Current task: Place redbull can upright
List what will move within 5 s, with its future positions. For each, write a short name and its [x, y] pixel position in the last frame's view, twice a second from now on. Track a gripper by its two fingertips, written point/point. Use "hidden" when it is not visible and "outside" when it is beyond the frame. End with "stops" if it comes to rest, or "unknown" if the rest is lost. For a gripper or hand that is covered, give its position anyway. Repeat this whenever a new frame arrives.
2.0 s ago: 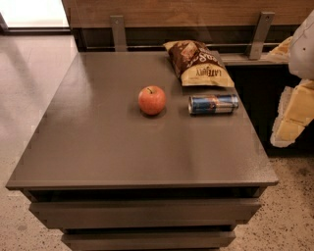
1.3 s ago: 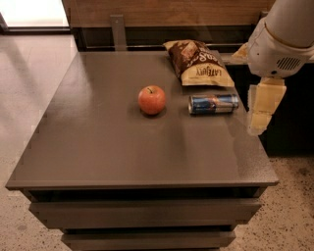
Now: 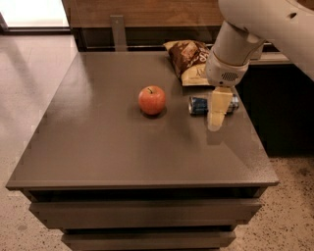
Red Bull can: [213, 104] [214, 105] [214, 106] [215, 108] [216, 110] [216, 107] [215, 97] [215, 90] [213, 87] [211, 89] [209, 90]
robot gripper: [213, 128]/[206, 76] [210, 127]/[204, 84] [207, 125]/[201, 92] [204, 123]/[200, 100] [204, 122]/[200, 101] [203, 118]/[199, 97] [202, 108]/[198, 87] [202, 99]/[198, 78] [199, 93]/[197, 74] [200, 93]/[200, 74] [200, 94]/[201, 75]

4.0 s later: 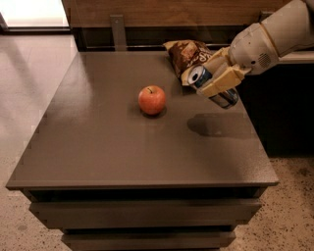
Red Bull can: [213, 87] [211, 89] [209, 90] [207, 92] [205, 94] stops
robot gripper: [199, 93]/[197, 74] [200, 93]/[200, 74] [200, 94]/[201, 75] [200, 94]/[202, 76] [200, 95]/[203, 78] stops

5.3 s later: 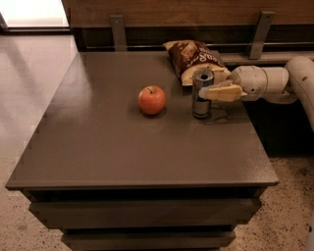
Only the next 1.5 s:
robot gripper: [200, 94]/[202, 79] [210, 101]/[202, 73] [220, 107]/[201, 66] [226, 111]/[201, 61]

